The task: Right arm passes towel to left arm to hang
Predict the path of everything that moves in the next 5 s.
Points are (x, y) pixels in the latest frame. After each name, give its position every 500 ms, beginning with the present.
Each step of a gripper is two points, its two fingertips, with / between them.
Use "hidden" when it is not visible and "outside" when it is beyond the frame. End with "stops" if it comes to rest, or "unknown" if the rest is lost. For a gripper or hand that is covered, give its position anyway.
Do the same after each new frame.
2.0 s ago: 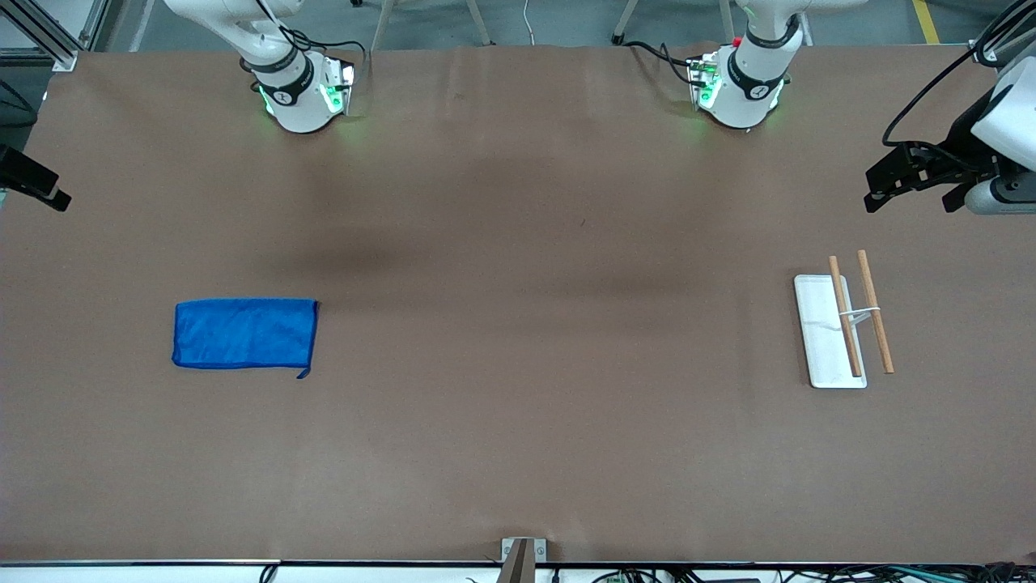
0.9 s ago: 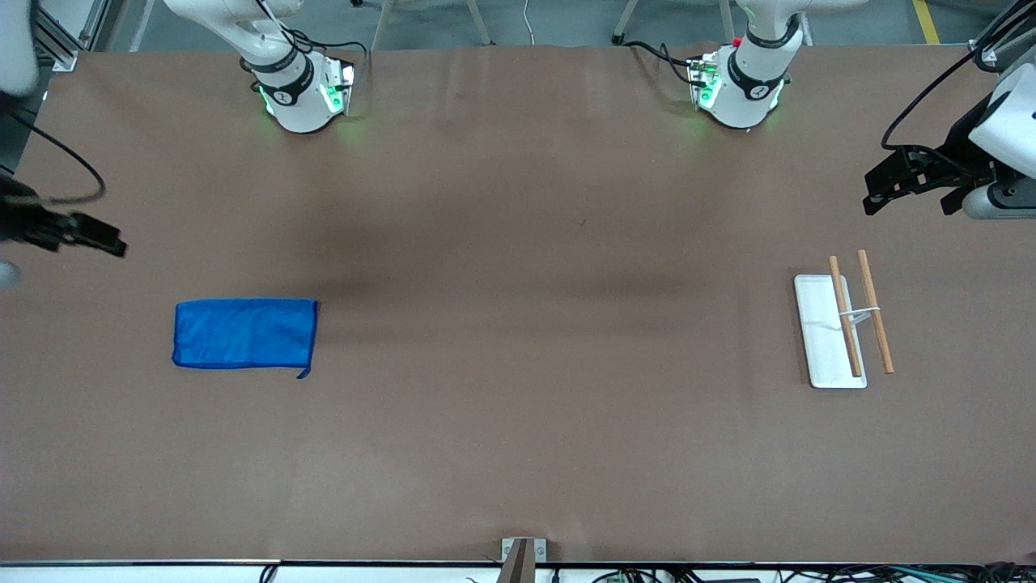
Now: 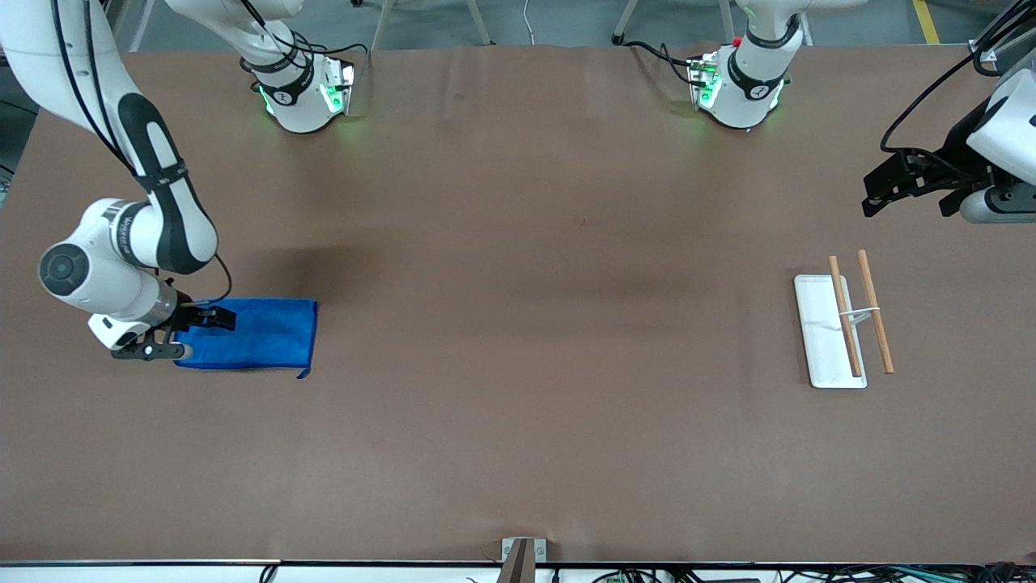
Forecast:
blue towel: (244, 334) (244, 334) (245, 333) (247, 332) (248, 331) (242, 323) (367, 309) (442, 267) (516, 226) (579, 196) (584, 199)
robot's left gripper: (868, 211)/(938, 210) (868, 211)/(938, 211) (868, 211)/(938, 211) (868, 211)/(938, 211) (868, 211)/(938, 211) (867, 212)/(938, 212) (867, 213)/(937, 213) (868, 214)/(938, 214) (868, 215)/(938, 214) (852, 218)/(918, 219) (830, 215)/(877, 230)
robot's right gripper: (186, 327)/(228, 326) (203, 329)/(245, 327) (211, 327)/(250, 326) (224, 330)/(238, 329) (219, 325)/(226, 325) (221, 314)/(228, 314) (355, 300)/(360, 299) (481, 244)/(485, 242) (541, 202)/(543, 198) (581, 180)/(581, 176) (588, 183)/(588, 178)

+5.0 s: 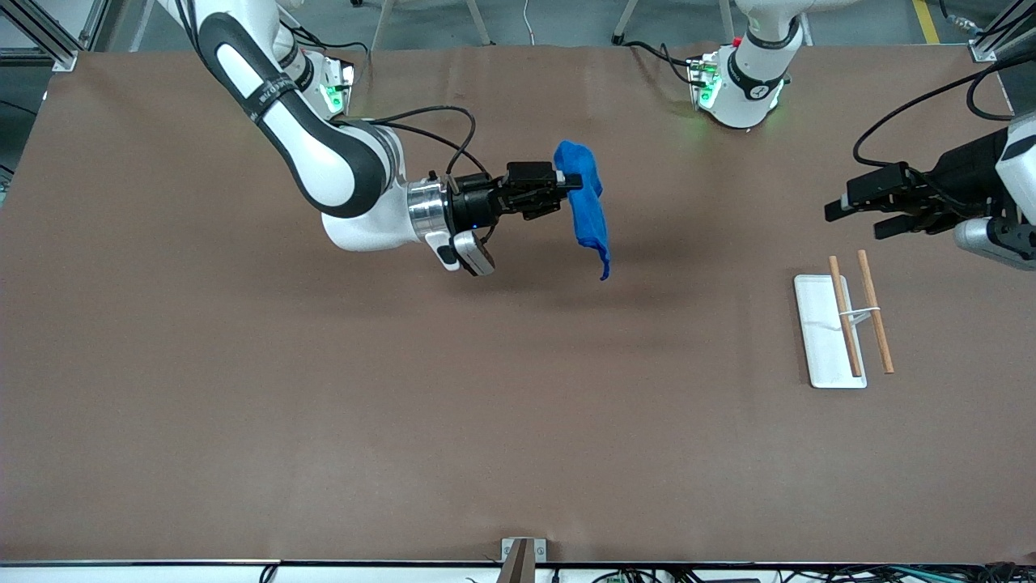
blue towel: (584, 199) (588, 194) (597, 183) (602, 178) (602, 178) (602, 178) (603, 179) (608, 193) (669, 223) (721, 256) (762, 278)
robot's left gripper: (827, 214)/(872, 231) (772, 185)/(793, 211) (724, 170)/(724, 198) (687, 157)/(675, 185) (631, 167)/(621, 192) (615, 181)/(606, 201) (611, 193)/(610, 194) (626, 196)/(625, 197) (657, 201)/(657, 202) (721, 226)/(722, 227) (797, 259)/(799, 260)
robot's right gripper: (588, 183)/(588, 179) (593, 179)/(593, 175) (608, 160)/(607, 156) (608, 160)/(607, 155) (609, 159)/(607, 155) (609, 159)/(608, 155) (609, 159)/(608, 155) (608, 172)/(606, 164) (535, 240)/(547, 216) (379, 329)/(409, 313) (201, 360)/(248, 351)

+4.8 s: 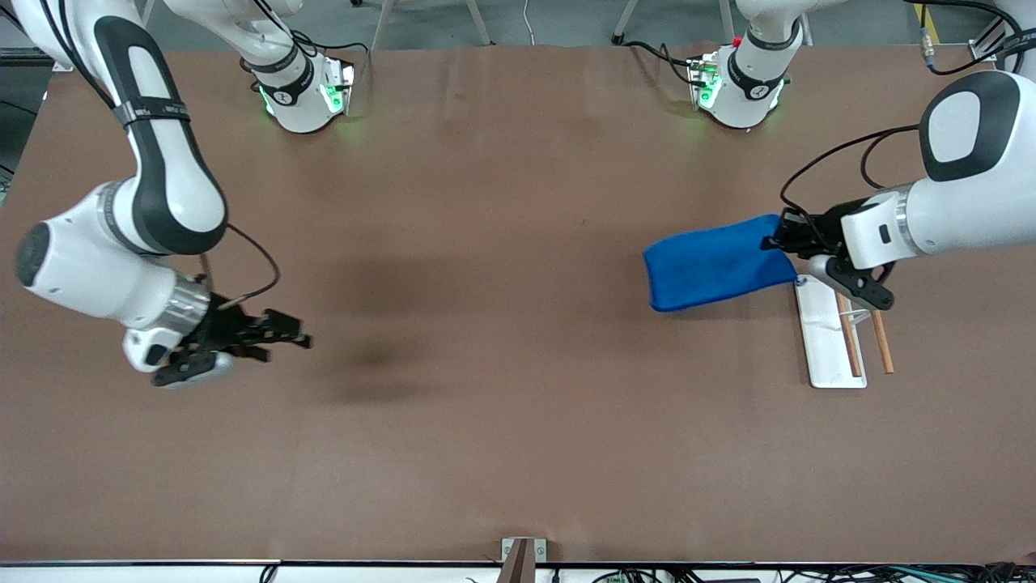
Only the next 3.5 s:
blue towel: (719, 264) (846, 305) (865, 305) (881, 303) (852, 312) stops
robot's left gripper: (766, 246)/(768, 247) (858, 284)/(860, 284) (921, 283)/(923, 283) (933, 283)/(936, 284) (934, 305)/(968, 311) (910, 318)/(974, 328) (893, 223)/(965, 231) (889, 196)/(962, 202)
robot's right gripper: (261, 357)/(301, 345) (117, 337)/(171, 334) (54, 248)/(116, 250) outside/(55, 217) (6, 201)/(71, 210) stops

